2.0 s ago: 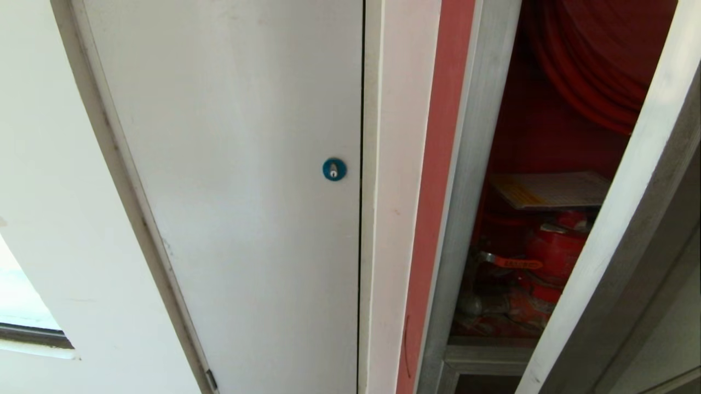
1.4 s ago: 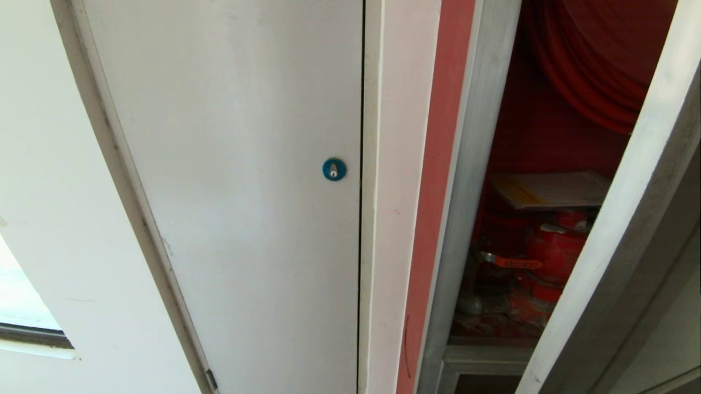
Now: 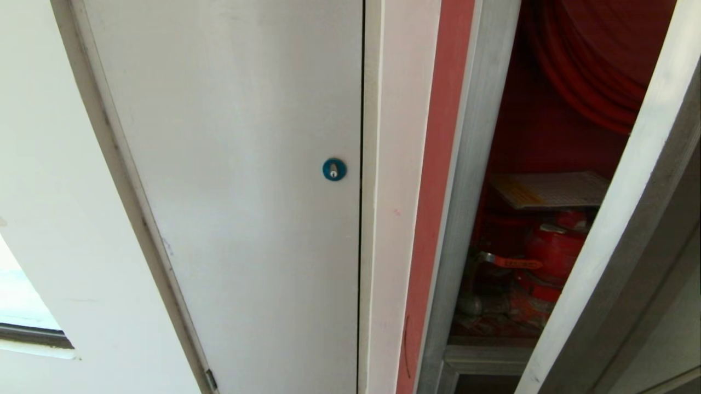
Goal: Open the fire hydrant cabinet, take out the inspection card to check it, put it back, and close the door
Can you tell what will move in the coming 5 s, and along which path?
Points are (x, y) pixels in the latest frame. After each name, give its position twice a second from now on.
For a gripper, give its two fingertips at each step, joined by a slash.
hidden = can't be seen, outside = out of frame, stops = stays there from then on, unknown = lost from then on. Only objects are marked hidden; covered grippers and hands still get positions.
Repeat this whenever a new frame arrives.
glass cabinet door with metal frame: (634, 260) (634, 260) (631, 254) (611, 221) (594, 194) (589, 187) stops
right gripper: outside outside (609, 286)/(610, 277) (554, 249)/(556, 242) (509, 218)/(511, 213) (496, 208)/(498, 204) (500, 205)/(502, 200) (553, 182)/(556, 176) (645, 95)/(650, 86) outside outside

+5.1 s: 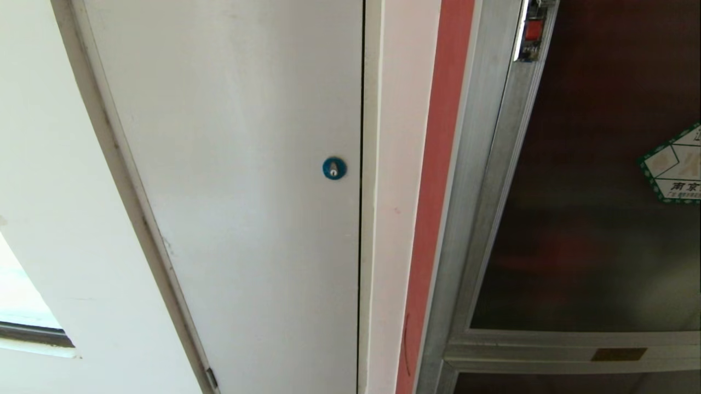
right gripper: outside outside outside outside outside outside outside (533, 8)/(536, 14) (524, 19)/(526, 25) (522, 20)/(525, 26) outside

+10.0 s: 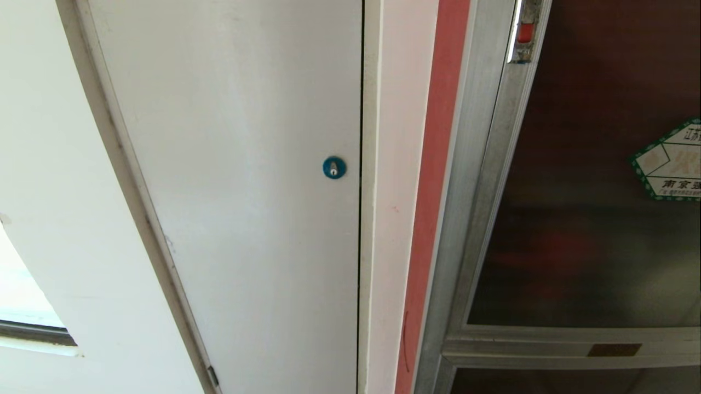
glass cabinet door with metal frame: (585, 182) (578, 162) (569, 144) stops

